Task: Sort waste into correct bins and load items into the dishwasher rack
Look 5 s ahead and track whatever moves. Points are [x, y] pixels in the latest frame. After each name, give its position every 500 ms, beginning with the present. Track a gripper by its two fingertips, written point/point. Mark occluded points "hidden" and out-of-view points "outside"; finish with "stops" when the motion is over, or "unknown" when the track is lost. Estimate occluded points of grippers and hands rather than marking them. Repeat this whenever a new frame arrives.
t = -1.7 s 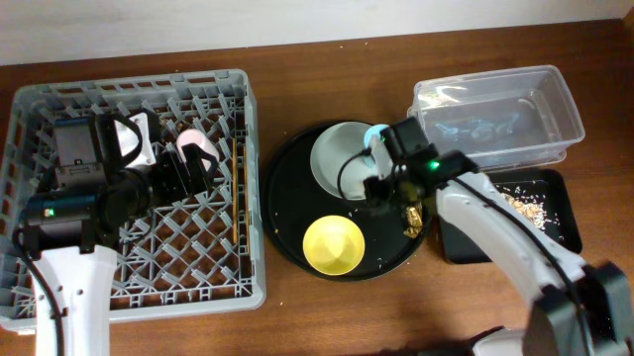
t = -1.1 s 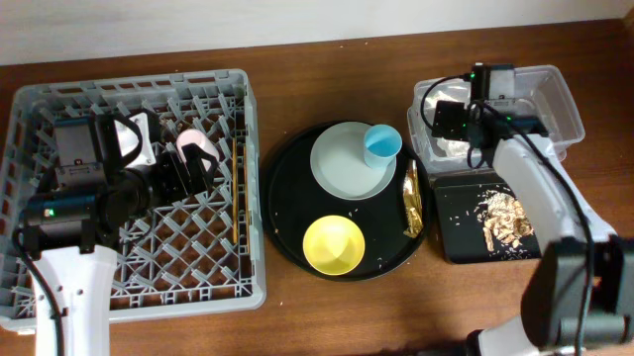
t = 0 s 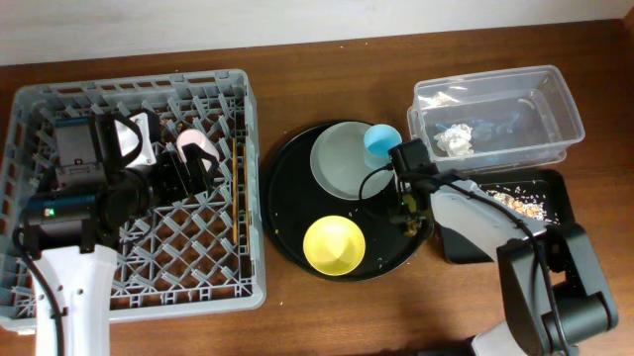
gold foil wrapper: [410, 200] [408, 194] [406, 188] [442, 152] [498, 102] hidden [502, 132] [502, 132] [502, 132] [502, 132] hidden
light blue cup: [381, 145] [380, 143] [378, 141] [360, 145] [333, 153] [332, 153] [333, 154] [334, 154] [334, 152] [346, 135] [359, 128]
left gripper: [194, 145]/[211, 184] [194, 145]/[211, 184] [194, 145]/[211, 184] [194, 145]/[211, 184] [194, 145]/[211, 184] [194, 145]/[211, 184] [194, 145]/[211, 184] [194, 145]/[211, 184] [194, 145]/[211, 184] [194, 145]/[211, 184] [218, 147]/[237, 180]
right gripper: [404, 209]/[416, 207] [403, 202]/[414, 200] [401, 195]/[412, 193] [435, 160]/[445, 160] [450, 109]/[457, 123] [365, 125]/[372, 151] [320, 158]/[333, 182] [324, 157]/[335, 178] [331, 154]/[339, 167] [346, 140]/[352, 148] [362, 138]/[366, 146]

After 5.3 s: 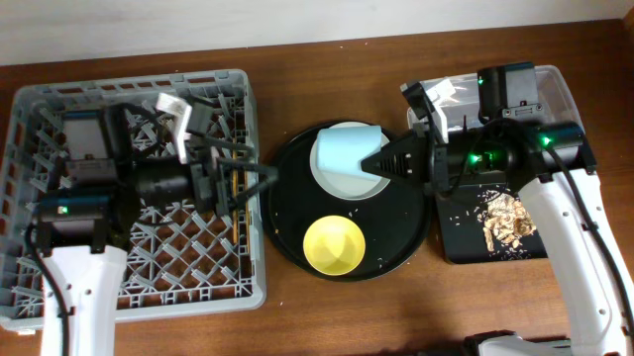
light blue cup: [350, 151] [303, 162] [257, 173] [196, 185] [197, 194] [204, 199] stops
left gripper: [254, 150]/[276, 175] [242, 156]/[259, 181] [230, 161]/[242, 187] [200, 171]/[207, 202] [204, 171]/[209, 198] [211, 169]/[215, 194] [211, 167]/[213, 194] [211, 166]/[214, 194] [211, 164]/[216, 195] [211, 162]/[217, 198] [343, 222]/[337, 257]
right gripper: [361, 162]/[363, 168] [375, 160]/[377, 167] [390, 158]/[392, 165] [415, 164]/[420, 173] [421, 169]/[429, 181] [425, 170]/[434, 185] [437, 166]/[442, 185] stops

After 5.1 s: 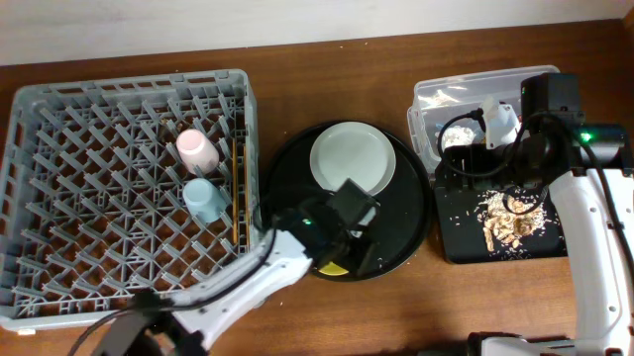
yellow bowl: [334, 245] [334, 245] [304, 187] [250, 97] [226, 97] [209, 110] [209, 110] [209, 110] [204, 107] [192, 103] [191, 105]
left gripper: [369, 233]/[362, 269] [358, 245]/[351, 268] [327, 185]/[322, 205] [259, 86]/[258, 105] [205, 74]/[207, 84] [141, 57]/[156, 80] [150, 17]/[159, 49] [180, 47]/[171, 83] [216, 99]/[217, 128] [244, 92]/[244, 122] [315, 118]/[312, 150]

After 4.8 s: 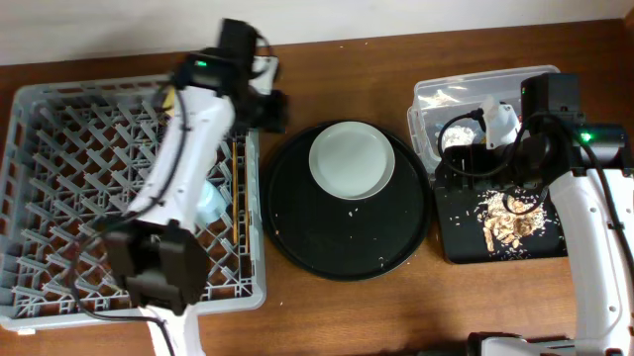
pale grey plate: [353, 160] [353, 160] [351, 162] [312, 115] [272, 83] [229, 110] [226, 110] [240, 107] stops
left gripper: [281, 96]/[280, 129] [367, 150]/[360, 182] [390, 176]/[385, 184] [351, 133]/[347, 143] [303, 95]/[302, 106] [223, 83]/[226, 89] [206, 73]/[206, 83] [170, 63]/[167, 91] [138, 79]/[161, 112] stops
right gripper: [437, 166]/[442, 185] [437, 166]/[442, 185] [437, 166]/[442, 185] [437, 166]/[442, 185] [437, 166]/[442, 185] [437, 166]/[442, 185] [437, 166]/[442, 185] [437, 166]/[442, 185] [437, 172]/[449, 186] [440, 198]/[485, 190] [433, 221]/[491, 199]

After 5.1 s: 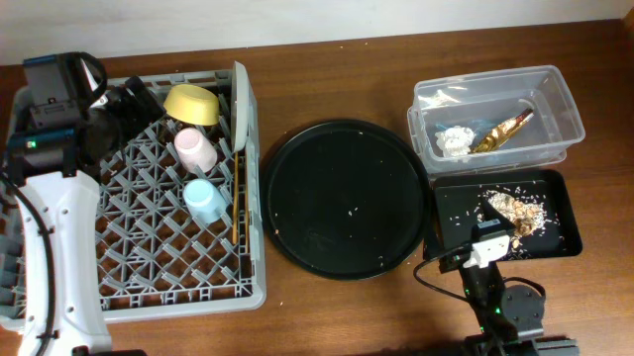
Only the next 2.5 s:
left gripper: [138, 79]/[161, 112] [138, 79]/[161, 112] [138, 79]/[161, 112] [139, 145]/[178, 161] [139, 211]/[194, 210] [140, 236]/[201, 231]
right gripper: [428, 223]/[483, 202] [441, 212]/[500, 203] stops

